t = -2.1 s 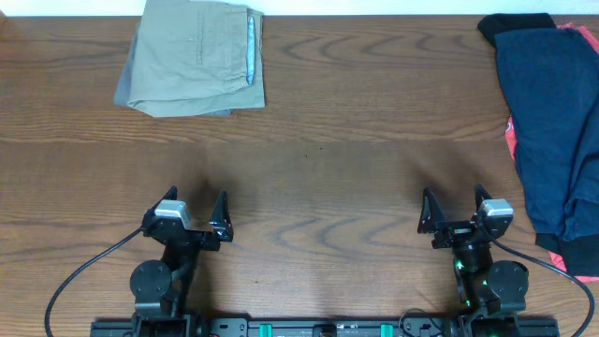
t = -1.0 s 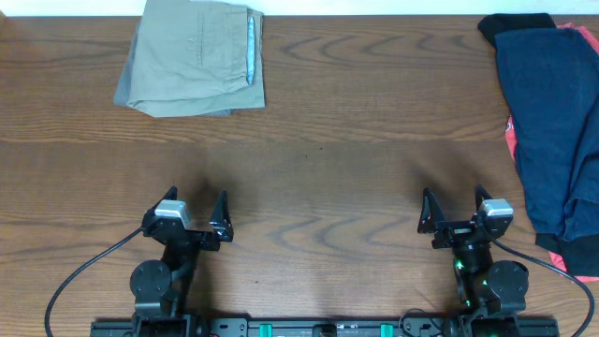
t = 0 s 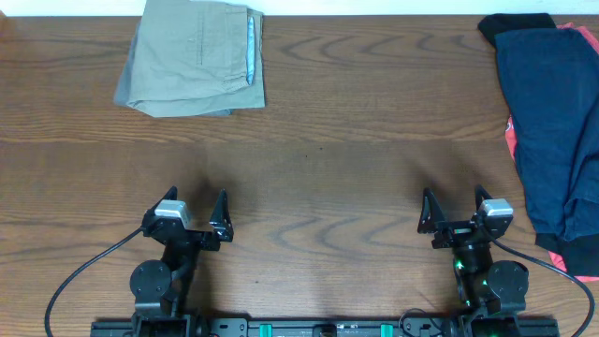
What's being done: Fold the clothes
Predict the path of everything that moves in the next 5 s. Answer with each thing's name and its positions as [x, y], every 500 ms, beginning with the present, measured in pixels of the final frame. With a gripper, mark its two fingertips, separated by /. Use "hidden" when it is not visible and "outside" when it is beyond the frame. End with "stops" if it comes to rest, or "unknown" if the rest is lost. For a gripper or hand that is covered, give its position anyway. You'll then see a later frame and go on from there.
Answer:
robot's right gripper: [428, 189]/[474, 186] [422, 189]/[462, 184] [416, 193]/[438, 185] [436, 180]/[473, 162] [446, 70]/[503, 70] [485, 40]/[540, 37] [494, 71]/[540, 62] [494, 84]/[533, 76] [511, 88]/[540, 83] [513, 85]/[538, 83] [513, 83]/[537, 81]

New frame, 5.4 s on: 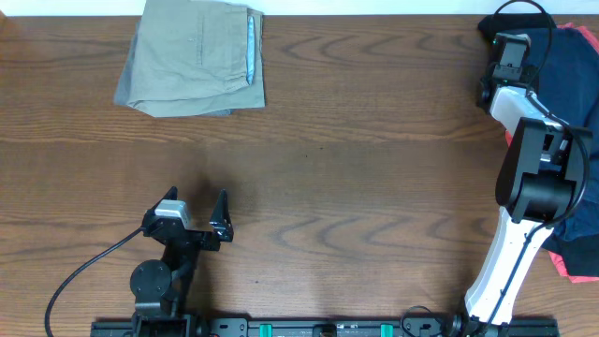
navy blue shorts: [555, 127] [555, 127] [557, 120] [546, 112] [482, 115] [394, 137] [363, 177] [343, 203] stops
robot's right gripper: [521, 80]/[538, 79] [530, 81]/[531, 81] [550, 65]/[550, 65] [512, 54]/[512, 54] [406, 77]/[406, 77] [297, 146]/[297, 146] [285, 174]/[285, 174] [271, 194]/[311, 178] [381, 143]/[428, 150] [418, 160]/[463, 176] [409, 204]/[452, 221]

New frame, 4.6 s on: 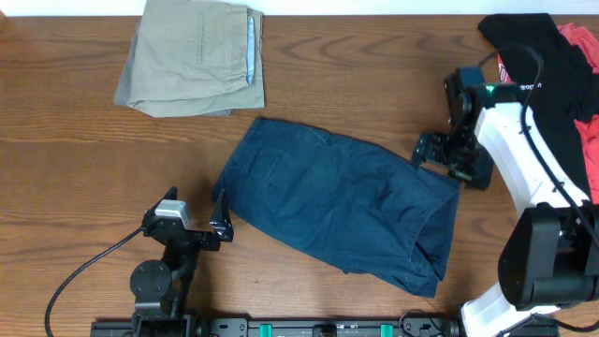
navy blue shorts: [343, 203] [343, 203] [342, 203] [341, 199] [341, 194] [345, 190] [349, 188] [349, 188] [349, 188] [351, 189] [356, 191]
robot's right gripper: [418, 173]/[462, 190] [407, 208]/[450, 226] [414, 218]/[429, 225] [420, 216]/[420, 216] [425, 172]/[425, 172] [446, 140]/[446, 140] [450, 141]/[481, 156] [444, 177]/[488, 197] [419, 220]/[461, 238] [443, 229]/[444, 230] [456, 225]/[461, 227]

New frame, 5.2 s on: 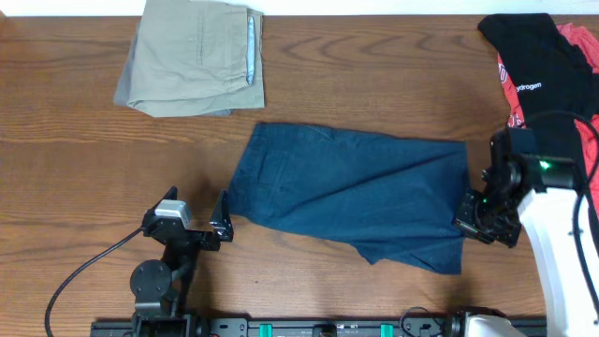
navy blue shorts: [358, 192] [360, 196] [360, 197] [360, 197] [359, 197] [347, 188] [345, 185] [345, 184] [351, 185] [356, 186] [356, 186]
robot's right gripper: [466, 232]/[466, 232] [458, 228]/[480, 242] [455, 187]/[481, 203] [446, 178]/[450, 180] [403, 165]/[412, 168] [377, 142]/[388, 144] [402, 127]/[426, 131] [423, 160]/[434, 163] [460, 181]/[466, 183] [470, 154]/[483, 160] [405, 163]/[414, 165]

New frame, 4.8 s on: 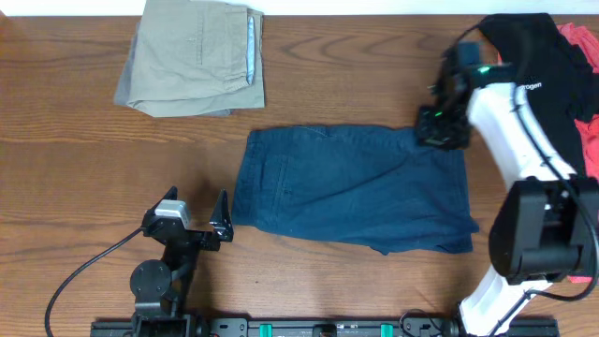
navy blue shorts: [356, 186] [357, 187] [358, 187] [358, 187] [367, 189] [380, 192] stops
robot's left gripper: [177, 188]/[224, 191] [177, 188]/[224, 191] [177, 188]/[224, 191] [177, 188]/[224, 191] [177, 188]/[224, 191] [177, 188]/[224, 191] [177, 188]/[224, 191] [178, 188]/[224, 191] [200, 179]/[243, 195] [201, 163]/[245, 173] [231, 183]/[271, 189]
robot's right gripper: [417, 144]/[428, 146] [418, 185]/[428, 187] [477, 201]/[480, 202] [439, 161]/[442, 162] [448, 173]/[449, 173] [486, 169]/[486, 169] [404, 139]/[446, 148] [400, 142]/[441, 153] [385, 159]/[423, 171] [381, 159]/[418, 172] [379, 159]/[416, 173]

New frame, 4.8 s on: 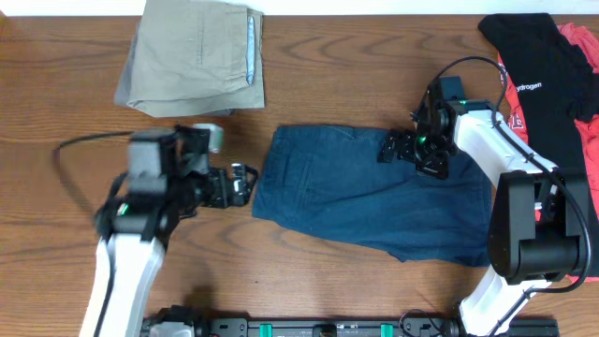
navy blue shorts: [380, 192] [380, 192] [380, 192] [381, 192] [381, 192] [374, 193] [362, 190] [362, 190] [358, 190] [345, 186] [337, 183]
robot's left gripper: [217, 173]/[257, 176] [257, 180]/[295, 191] [294, 170]/[295, 170] [301, 179]/[302, 179] [287, 173]/[287, 173] [255, 166]/[256, 165] [243, 169]/[244, 169] [294, 168]/[295, 167] [285, 171]/[285, 171] [262, 166]/[263, 166] [247, 166]/[247, 165]
robot's right gripper: [380, 159]/[417, 173] [379, 159]/[416, 172] [397, 167]/[402, 169] [426, 189]/[426, 189] [427, 203]/[427, 203] [418, 203]/[448, 212] [430, 183]/[475, 197] [438, 194]/[442, 196] [426, 197]/[434, 201] [435, 202]/[443, 206] [442, 176]/[453, 180]

